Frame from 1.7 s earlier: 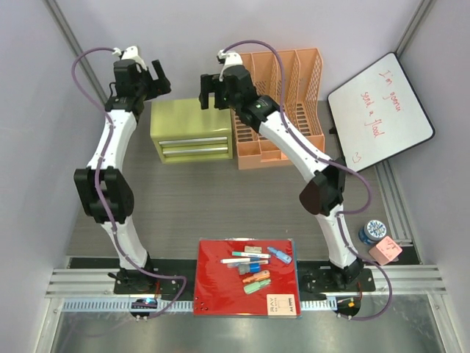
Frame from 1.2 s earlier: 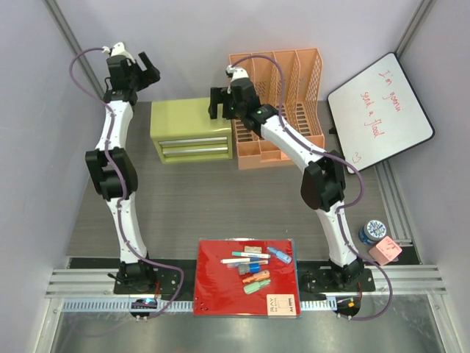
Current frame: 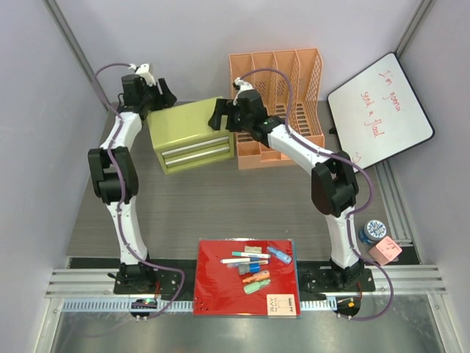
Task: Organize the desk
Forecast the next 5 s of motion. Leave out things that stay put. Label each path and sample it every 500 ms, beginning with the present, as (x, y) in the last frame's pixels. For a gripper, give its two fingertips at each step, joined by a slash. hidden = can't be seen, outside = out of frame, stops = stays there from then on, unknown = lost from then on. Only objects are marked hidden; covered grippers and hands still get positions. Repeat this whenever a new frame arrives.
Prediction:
green drawer cabinet: (191, 135) (187, 147) (173, 185) (172, 193) (172, 197) (172, 197) (173, 193) (178, 172) (178, 170) stops
robot's left gripper: (164, 101)/(177, 99) (157, 119)/(169, 118) (157, 149)/(169, 148) (145, 137)/(166, 135) (114, 163)/(138, 164) (106, 188)/(129, 191) (121, 197)/(139, 196) (127, 176)/(143, 173) (128, 144)/(145, 145) (147, 128)/(158, 124) (151, 143)/(162, 141)
robot's right gripper: (209, 124)/(230, 123) (206, 132)/(227, 132) (196, 172)/(217, 167) (201, 160)/(223, 155) (227, 185)/(249, 178) (221, 219)/(242, 212) (206, 198)/(228, 191) (205, 177)/(227, 174) (205, 182)/(221, 184) (198, 177)/(211, 181) (201, 174)/(214, 179)

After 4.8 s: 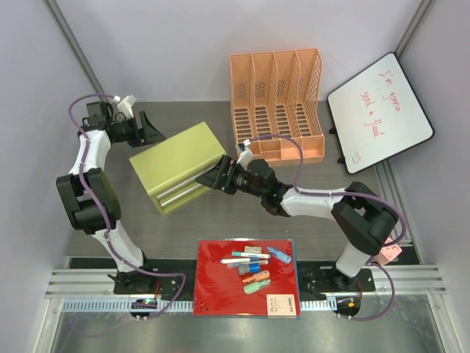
green drawer cabinet: (179, 168) (179, 168) (180, 169) (180, 175) stops
robot's left gripper: (155, 141)/(166, 138) (147, 149)/(159, 151) (146, 155)/(157, 159) (146, 170)/(155, 176) (140, 139)/(151, 141) (172, 158)/(182, 160) (172, 160)/(182, 161) (172, 159)/(182, 161) (173, 159)/(183, 162) (173, 159)/(183, 162) (174, 153)/(183, 157)
robot's right gripper: (197, 179)/(210, 183) (205, 165)/(218, 171) (197, 161)/(209, 167) (197, 160)/(209, 167) (208, 175)/(215, 184) (205, 178)/(209, 191) (200, 182)/(203, 194) (197, 182)/(200, 191) (192, 176)/(195, 184) stops

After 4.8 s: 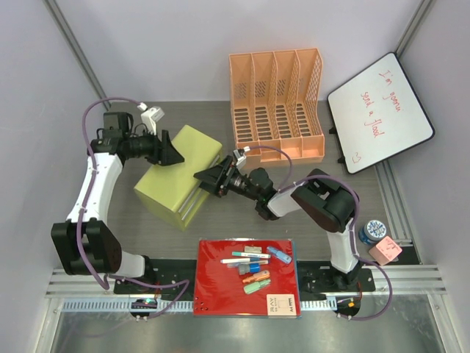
robot's left gripper: (174, 156)/(183, 159) (173, 152)/(182, 155) (172, 151)/(182, 155) (171, 149)/(181, 153) (170, 148)/(180, 152) (170, 147)/(180, 152) (170, 147)/(180, 152) (169, 147)/(180, 152) (168, 146)/(179, 151) (171, 146)/(181, 151) (171, 143)/(182, 149)
robot's right gripper: (195, 175)/(198, 184) (196, 173)/(199, 182) (197, 171)/(200, 181) (215, 161)/(214, 170) (221, 171)/(223, 180) (213, 167)/(214, 169) (211, 165)/(212, 167) (210, 164)/(211, 166) (210, 163)/(210, 165) (214, 166)/(214, 167) (228, 172)/(228, 174)

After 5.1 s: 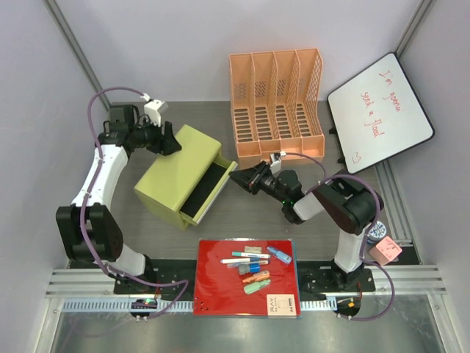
light blue highlighter: (280, 255) (280, 255) (280, 255) (280, 255) (280, 255) (280, 255) (281, 256) (264, 237) (231, 205) (217, 198) (215, 201)
robot's left gripper: (170, 145)/(182, 150) (172, 146)/(182, 149) (167, 151)/(179, 153) (157, 150)/(174, 150) (155, 152)/(171, 151) (153, 155)/(168, 155) (151, 156)/(166, 156) (151, 159)/(167, 159) (151, 162)/(167, 162) stops
robot's right gripper: (230, 174)/(230, 176) (238, 183)/(238, 185) (229, 168)/(244, 165) (269, 217)/(294, 207) (273, 248)/(295, 237) (276, 260)/(297, 252) (274, 259)/(286, 255) (282, 256)/(289, 254) (225, 202)/(233, 202) (208, 189)/(215, 191) (199, 186)/(214, 192)

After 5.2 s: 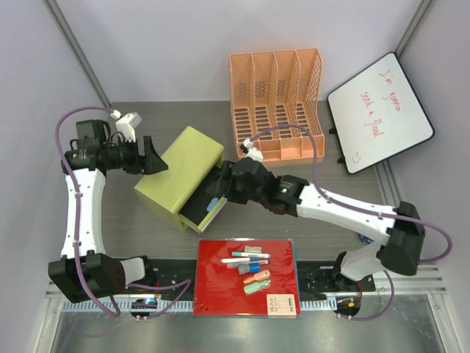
light green highlighter: (256, 286) (256, 286) hidden hidden (254, 287) (249, 293) (248, 294) (248, 294) (248, 294) (239, 252) (232, 195)
robot's right gripper: (207, 190)/(223, 194) (239, 287)/(254, 274) (254, 295)/(268, 280) (251, 293)/(264, 279) (252, 297)/(263, 285) (257, 294)/(258, 293) (255, 297)/(263, 289) (246, 298)/(254, 287) (243, 296)/(252, 286) (231, 271)/(236, 266) (221, 188)/(227, 188)

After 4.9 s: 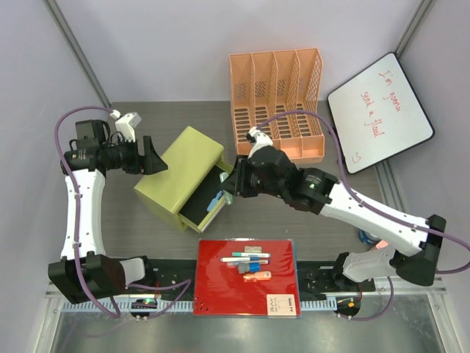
light blue highlighter: (214, 201) (214, 201) (214, 201) (214, 201) (214, 201) (205, 193) hidden hidden hidden hidden hidden
light green highlighter: (226, 188) (250, 220) (255, 228) (258, 229) stops
robot's right gripper: (223, 186)/(229, 186) (249, 217)/(254, 217) (254, 227)/(259, 226) (242, 216)/(261, 215) (231, 206)/(247, 204) (220, 198)/(235, 198) (203, 193)/(217, 193) (216, 198)/(229, 200) (211, 194)/(215, 199) (205, 183)/(208, 189) (205, 185)/(208, 190)

